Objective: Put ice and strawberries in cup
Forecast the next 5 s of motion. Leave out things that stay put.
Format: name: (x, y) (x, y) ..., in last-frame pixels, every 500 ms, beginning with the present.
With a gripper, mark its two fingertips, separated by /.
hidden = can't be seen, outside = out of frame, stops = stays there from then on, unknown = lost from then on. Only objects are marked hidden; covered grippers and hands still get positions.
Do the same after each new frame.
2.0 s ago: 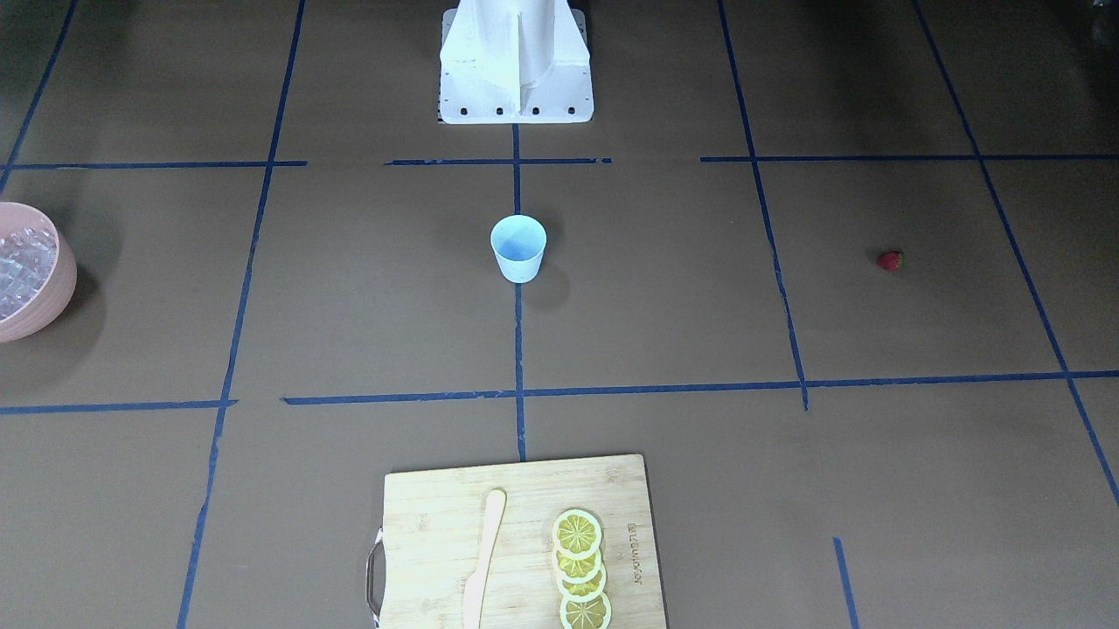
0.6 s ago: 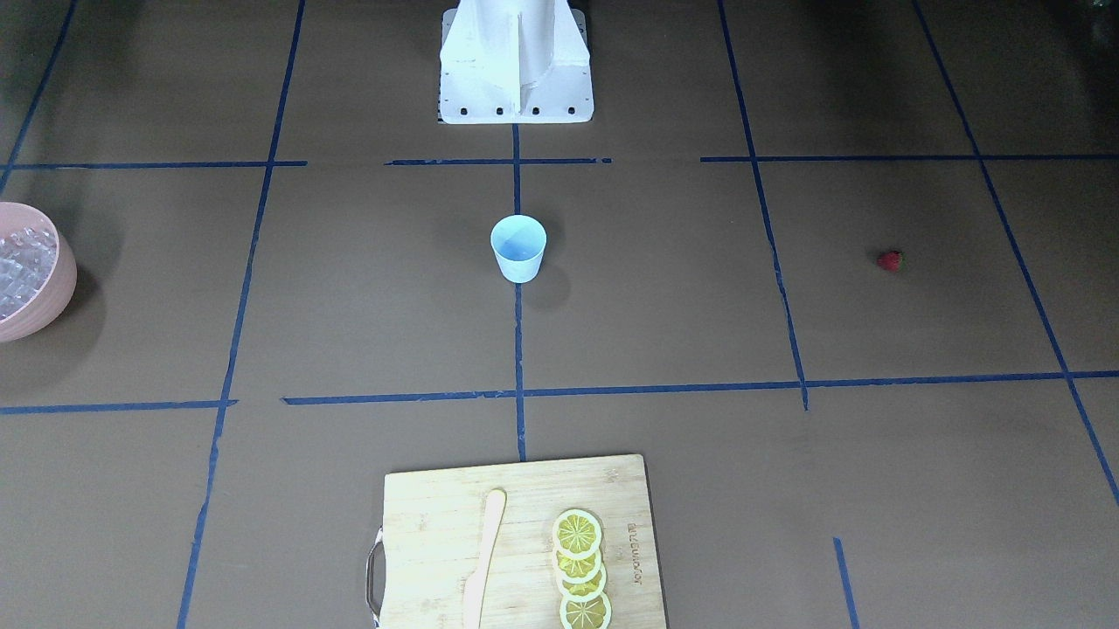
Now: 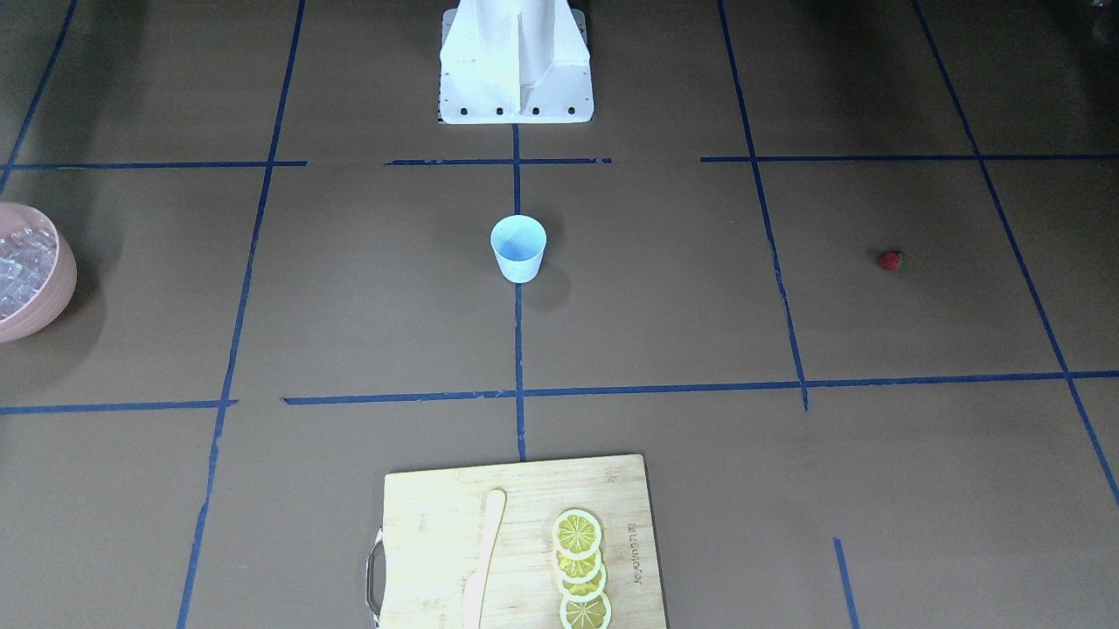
robot's right gripper: outside outside outside outside outside outside outside outside outside (142, 255)/(119, 262) (342, 227)/(321, 232)

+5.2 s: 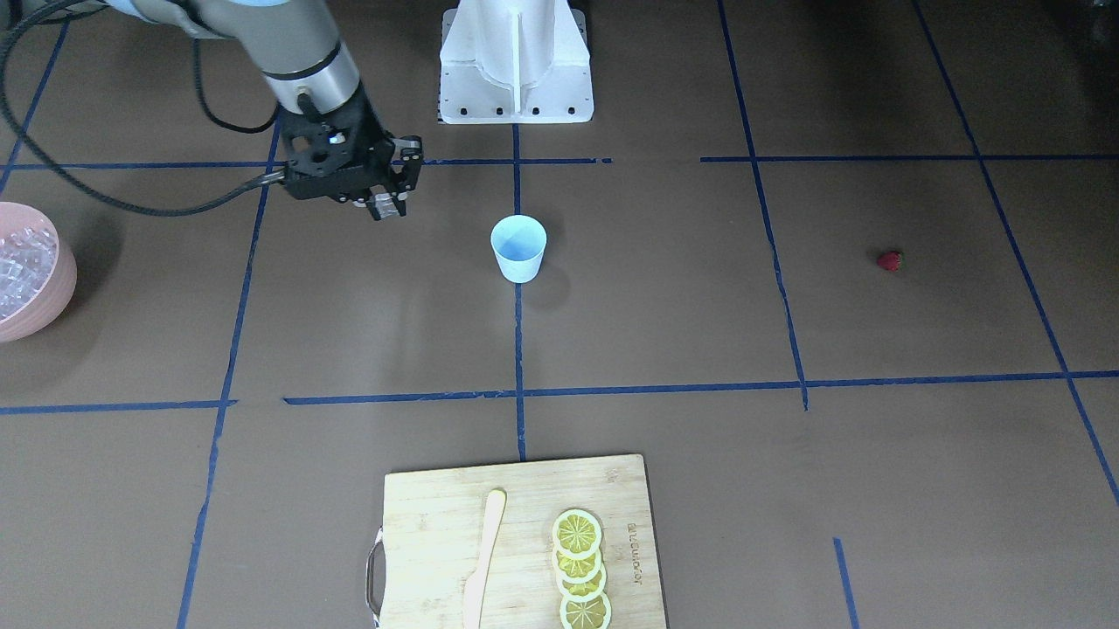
clear ice cube: (385, 204) (494, 204) hidden hidden hidden hidden hidden hidden hidden hidden hidden
robot's right gripper: (397, 213)/(377, 217) (507, 210)/(487, 212) (531, 227)/(512, 227) (540, 225)/(503, 226) (551, 218)/(485, 221) (464, 227)/(394, 237) (278, 250)/(203, 273) (69, 236)/outside (6, 234)/outside (12, 259)/outside (27, 261)/outside

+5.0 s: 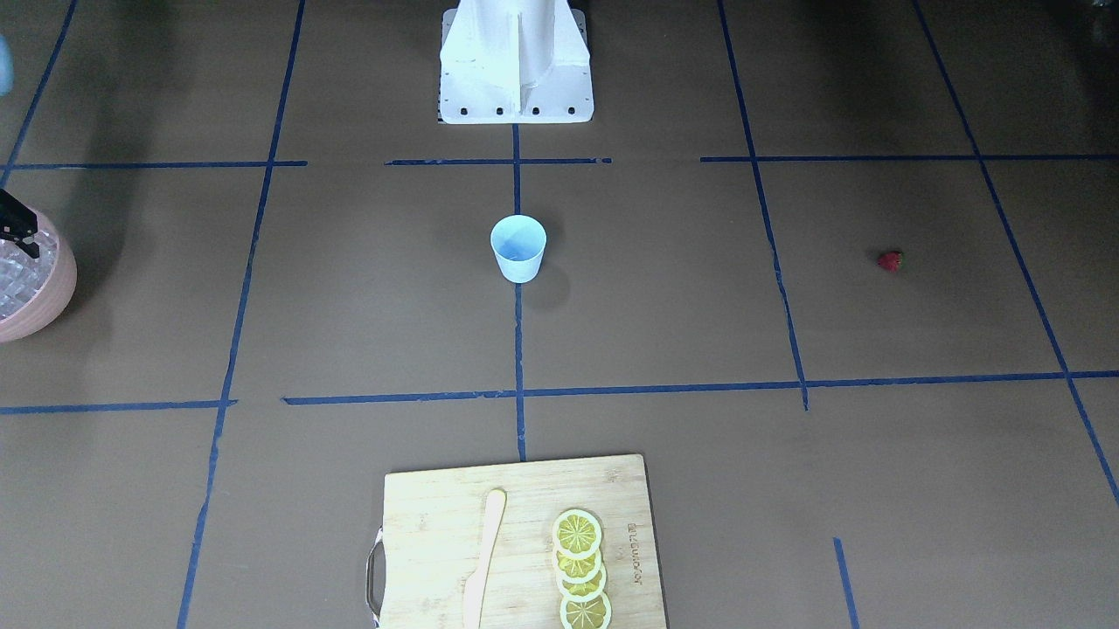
clear ice cube: hidden hidden hidden hidden hidden hidden (296, 239) (418, 225) (475, 230) (496, 243) (518, 256)
robot's right gripper: (28, 261)/outside (28, 265)/outside (14, 274)/outside (3, 269)/outside outside (72, 246)/(41, 254) (277, 243)/(250, 248) (441, 229)/(416, 231) (528, 220)/(504, 220) (532, 220)/(508, 219) (549, 216)/(493, 216)

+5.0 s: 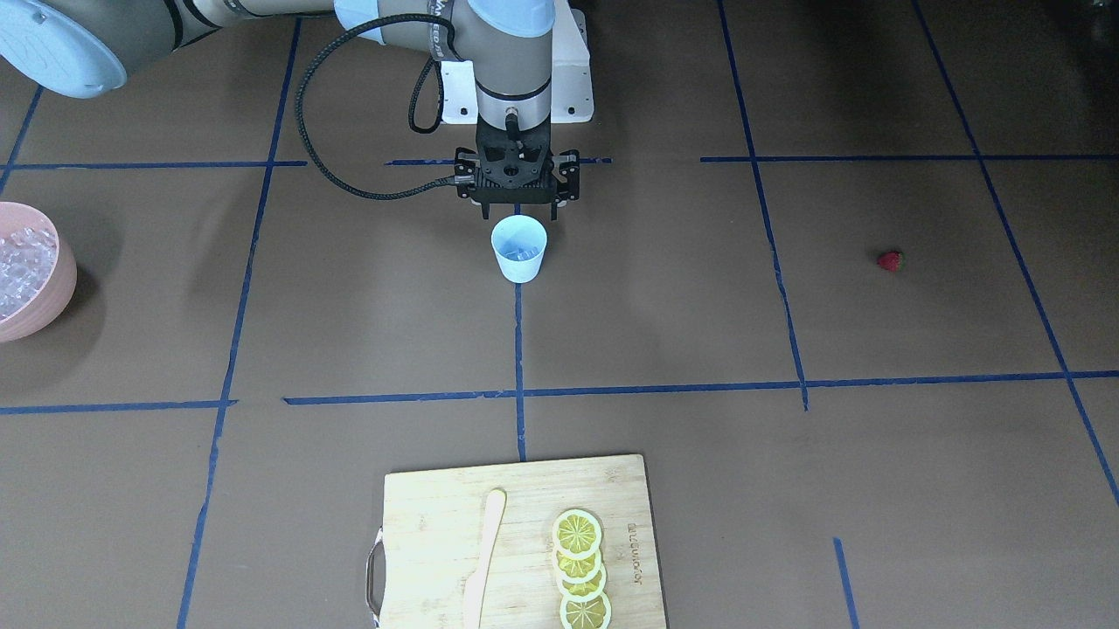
robot's right gripper: (551, 215)/(491, 215) (551, 213)/(484, 214) (459, 211)/(389, 219) (288, 212)/(213, 230) (93, 210)/(11, 235) outside outside outside outside (1, 252)/outside outside

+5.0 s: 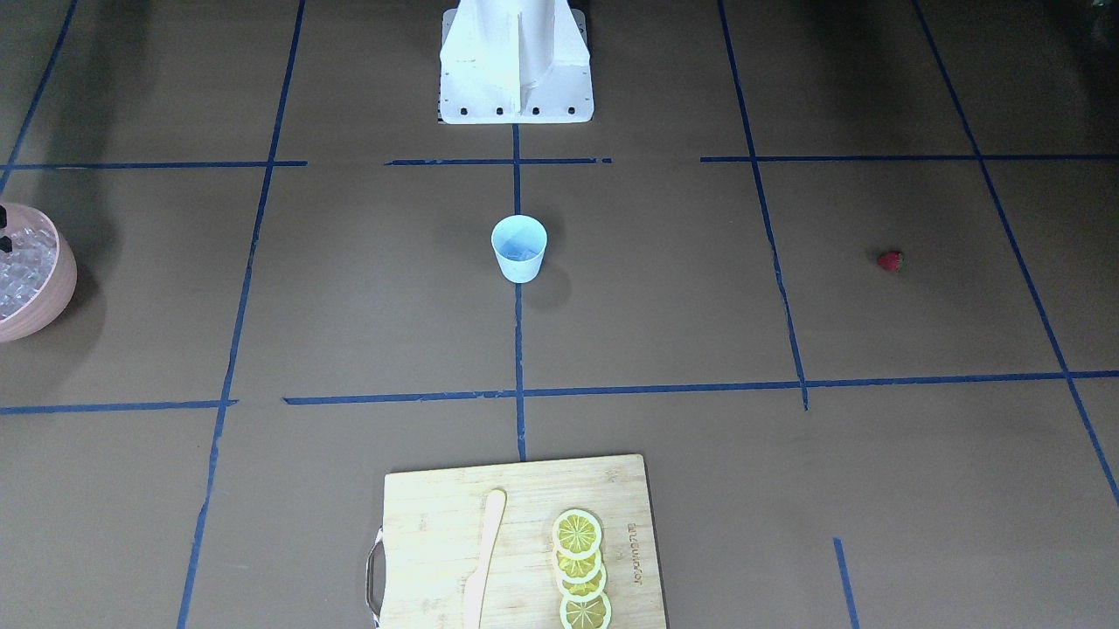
clear ice cube: hidden hidden hidden hidden hidden (462, 226) (491, 222) (514, 224) (520, 245) stops
robot's right gripper: outside outside outside (58, 237)/(29, 244) (327, 236)/(301, 240) (492, 228)/(467, 228) (526, 221)/(503, 221) (528, 222)/(502, 221) (548, 215)/(484, 215) (533, 229)/(464, 231) (425, 265)/(350, 275)

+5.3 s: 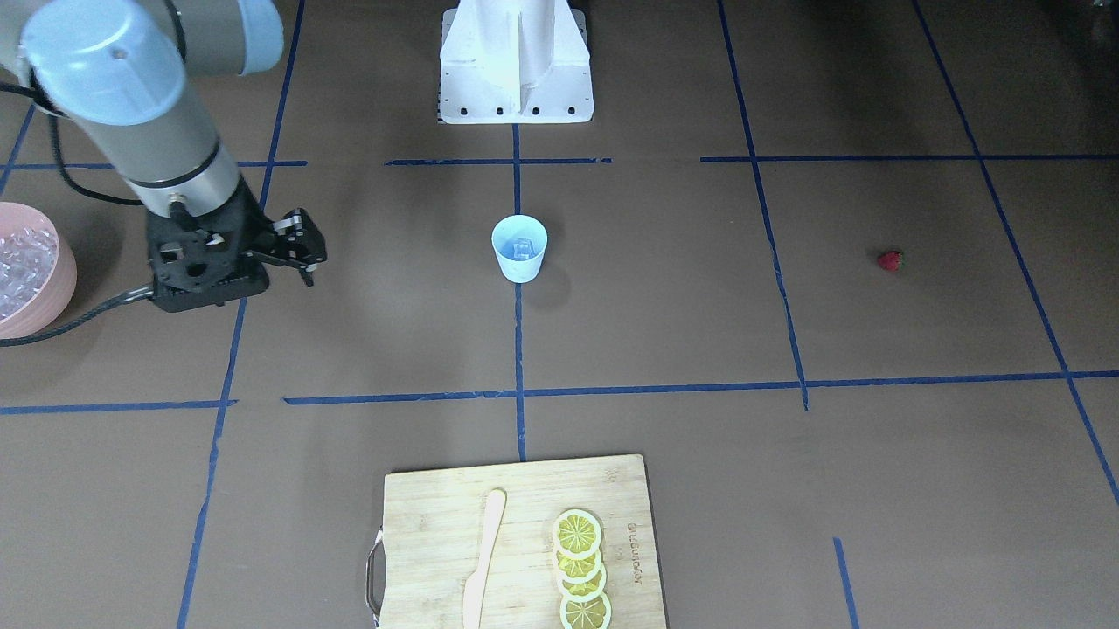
robot's left gripper: outside outside outside outside outside/(1075, 208) (1055, 213)/(986, 205) (1001, 219)/(934, 212) (966, 254)/(905, 246) (939, 261)/(882, 253) (933, 265)/(877, 259) (915, 267)/(862, 260)
robot's right gripper: (317, 282)/(235, 300) (69, 271)/outside outside outside stops

